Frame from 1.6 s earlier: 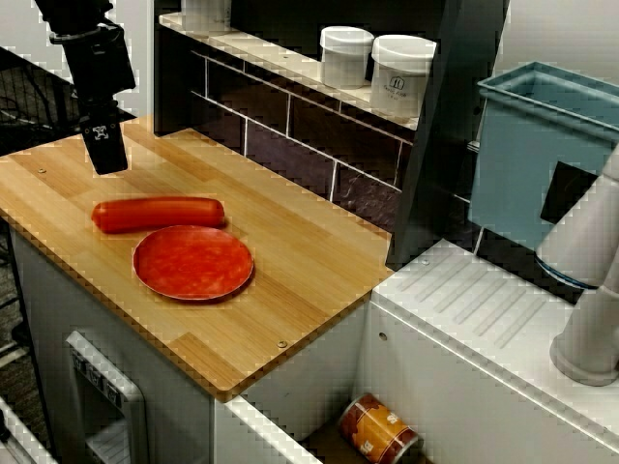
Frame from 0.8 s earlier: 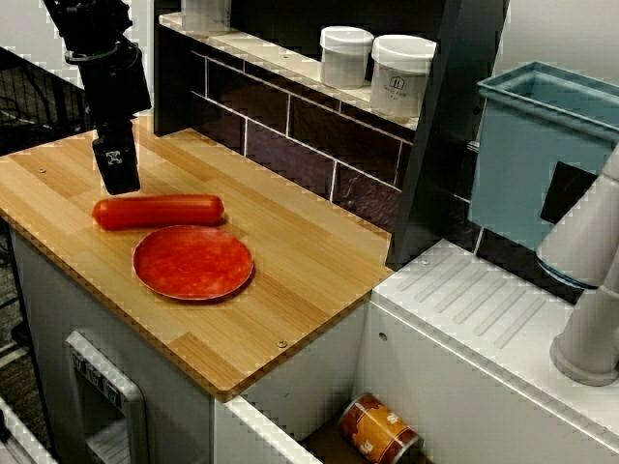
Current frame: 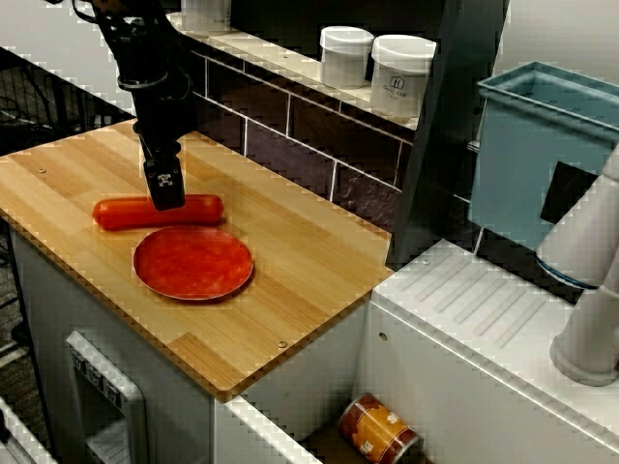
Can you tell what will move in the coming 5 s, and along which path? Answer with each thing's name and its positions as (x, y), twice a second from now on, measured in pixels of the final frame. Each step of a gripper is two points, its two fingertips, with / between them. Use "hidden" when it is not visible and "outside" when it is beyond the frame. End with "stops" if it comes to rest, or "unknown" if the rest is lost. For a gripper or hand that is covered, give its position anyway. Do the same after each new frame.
red sausage: (158, 211) (158, 211) (158, 211) (159, 203) (150, 176) (168, 156) (183, 179) (184, 225) (185, 242) stops
black robot gripper: (169, 207)/(164, 181) (160, 216)/(155, 188) (151, 224)/(146, 196) (152, 217)/(148, 198) (142, 188)/(139, 170) (155, 169)/(158, 150) (168, 194)/(175, 172) (170, 241)/(177, 216) (173, 261)/(178, 230) (161, 238)/(165, 204) (164, 224)/(171, 192)

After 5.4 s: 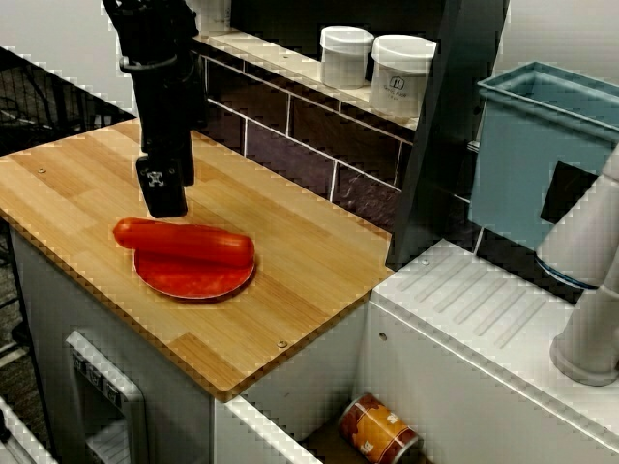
red sausage: (184, 242) (184, 242) (181, 236) (179, 236) (160, 192) (137, 137) (100, 132) (95, 161) (95, 176) stops
black robot gripper: (168, 215)/(177, 184) (181, 240)/(185, 205) (164, 263)/(168, 225) (163, 266)/(164, 234) (148, 222)/(145, 194) (129, 166)/(123, 141) (99, 157)/(87, 134) (99, 176)/(83, 154) (99, 170)/(82, 152) (87, 148)/(71, 133) (68, 153)/(54, 139)

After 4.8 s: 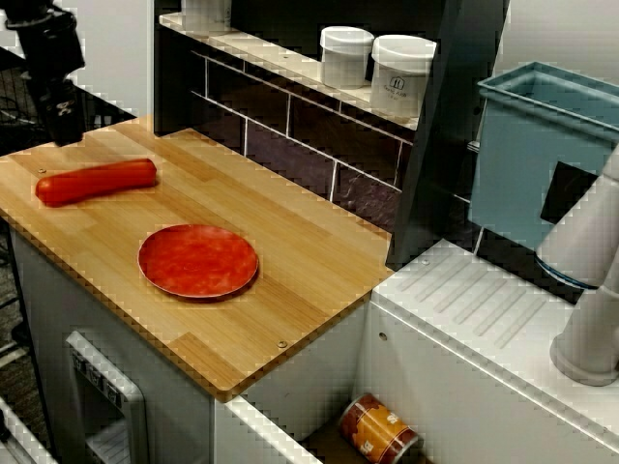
red sausage: (96, 181) (96, 181) (107, 191) (118, 203) (133, 226) (138, 229) (138, 232) (138, 232) (138, 232) (138, 231) (130, 196)
red plate: (198, 261) (198, 261) (198, 261) (198, 261) (198, 261) (199, 261) (199, 261) (199, 261) (199, 261) (196, 254) (184, 258)
black robot gripper: (69, 143)/(55, 128) (67, 169)/(53, 156) (91, 179)/(75, 169) (114, 182)/(98, 168) (117, 177)/(102, 162) (142, 193)/(131, 175) (178, 211)/(155, 189) (165, 217)/(135, 197) (153, 222)/(116, 205) (158, 242)/(121, 222) (151, 209)/(120, 191)

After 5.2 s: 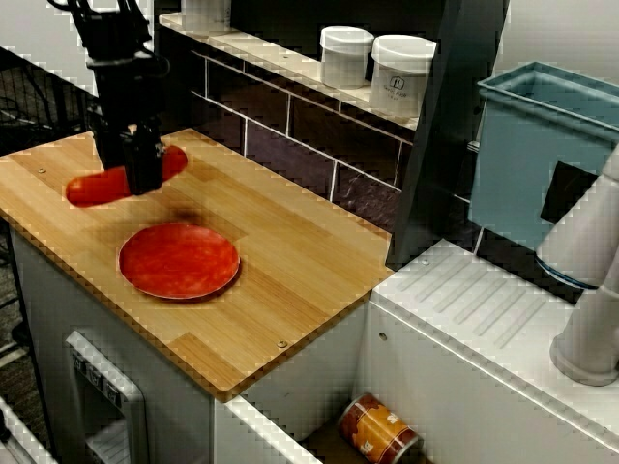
red sausage: (127, 179) (152, 146) (176, 148) (171, 207) (164, 247) (165, 251) stops
black robot gripper: (146, 191)/(119, 175) (169, 159)/(148, 142) (188, 166)/(175, 145) (174, 229)/(172, 204) (161, 270)/(163, 240) (158, 239)/(160, 208) (149, 184)/(146, 156) (129, 129)/(119, 106) (101, 148)/(89, 129) (137, 167)/(137, 143) (167, 228)/(178, 195)

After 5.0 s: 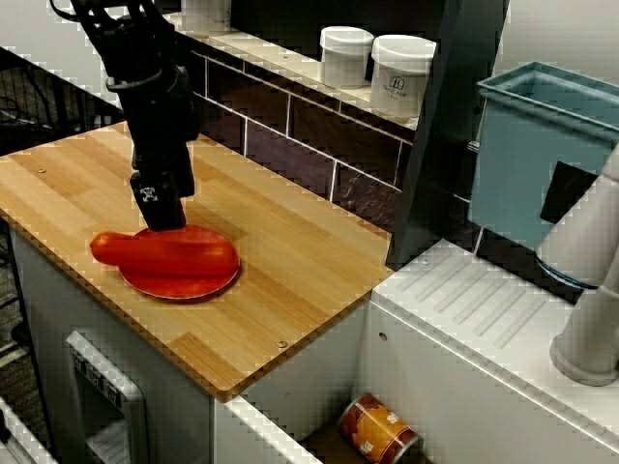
red sausage: (164, 255) (164, 255) (164, 255) (163, 254) (173, 210) (207, 187) (243, 186) (252, 204) (254, 209) stops
black robot gripper: (167, 228)/(178, 195) (164, 259)/(177, 221) (162, 281)/(175, 242) (167, 274)/(175, 244) (178, 227)/(185, 200) (206, 205)/(221, 177) (237, 204)/(257, 177) (233, 211)/(256, 181) (210, 199)/(231, 173) (211, 209)/(231, 178) (215, 215)/(233, 180)

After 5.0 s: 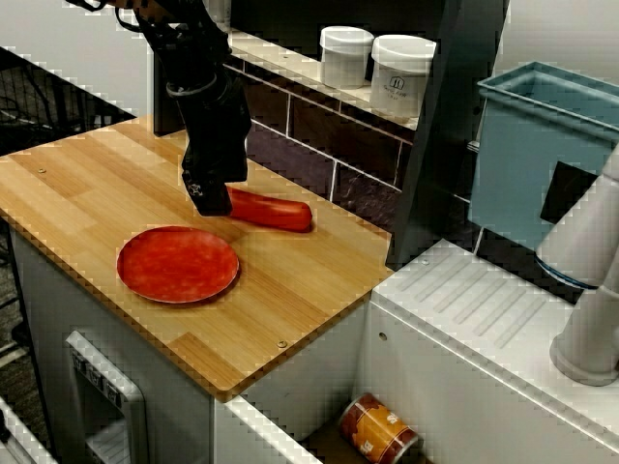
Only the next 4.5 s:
red sausage: (254, 209) (254, 209) (254, 209) (245, 210) (220, 195) (181, 174) (134, 149) (106, 149) (90, 164) (77, 177)
black robot gripper: (215, 215)/(233, 180) (230, 203)/(248, 169) (234, 218)/(252, 183) (232, 236)/(250, 202) (210, 216)/(226, 187) (176, 193)/(185, 167) (134, 168)/(135, 144) (112, 163)/(104, 142) (105, 172)/(87, 154) (99, 180)/(73, 163)

